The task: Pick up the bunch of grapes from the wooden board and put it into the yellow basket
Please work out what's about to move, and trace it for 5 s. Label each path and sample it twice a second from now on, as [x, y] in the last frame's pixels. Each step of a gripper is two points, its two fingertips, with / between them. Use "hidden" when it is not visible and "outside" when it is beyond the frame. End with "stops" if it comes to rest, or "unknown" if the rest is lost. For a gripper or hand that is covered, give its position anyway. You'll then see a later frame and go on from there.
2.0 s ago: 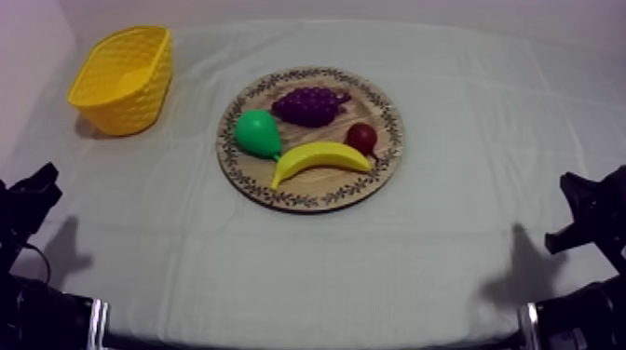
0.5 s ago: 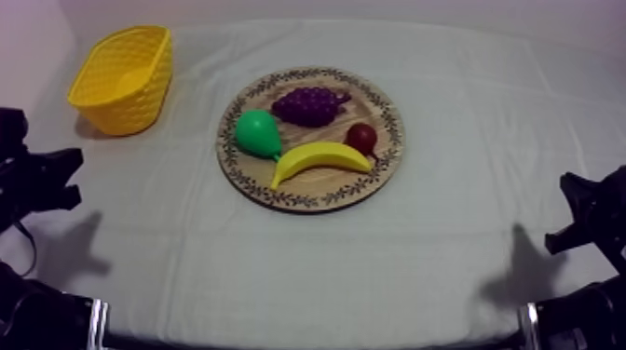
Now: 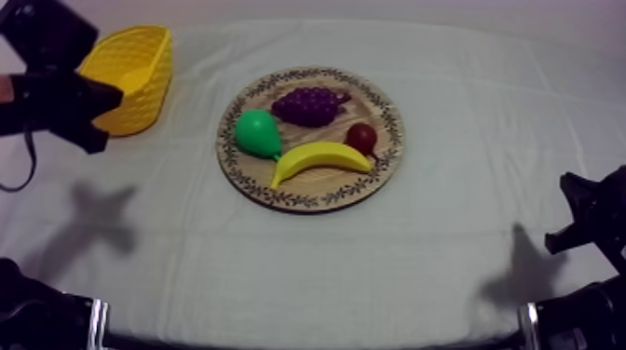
purple bunch of grapes: [310, 107] [310, 107] [310, 107] [310, 107] [310, 107] [310, 107] [310, 107] [310, 107] [310, 103] [310, 87] [295, 59]
robot's left gripper: [114, 111]/[114, 111] [196, 62]/[196, 62] [271, 48]/[272, 48] [296, 44]/[302, 61] [297, 48]/[313, 97] [298, 65]/[317, 113] [303, 76]/[322, 122] [301, 83]/[321, 128] [304, 90]/[320, 126] [303, 73]/[320, 109] [290, 44]/[311, 86]

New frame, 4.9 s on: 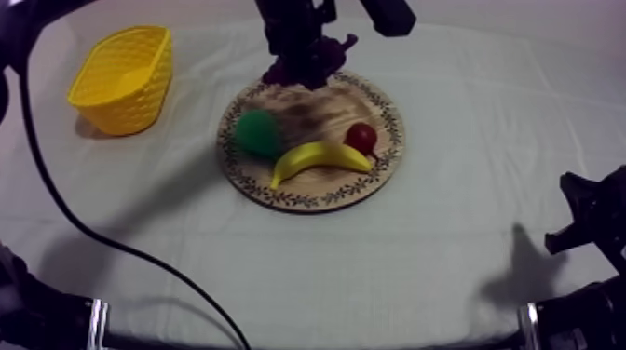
purple bunch of grapes: [308, 64] [240, 40] [190, 32] [157, 40] [125, 47] [123, 69] [134, 79] stops
robot's left gripper: [295, 49]/[315, 90] [238, 30]/[266, 62] [150, 18]/[183, 35] [87, 22]/[122, 29] [84, 39]/[119, 43] [104, 58]/[139, 61] [97, 70]/[144, 68] [72, 64]/[124, 57] [52, 69]/[104, 66] [49, 94]/[86, 98] [53, 155]/[76, 158]

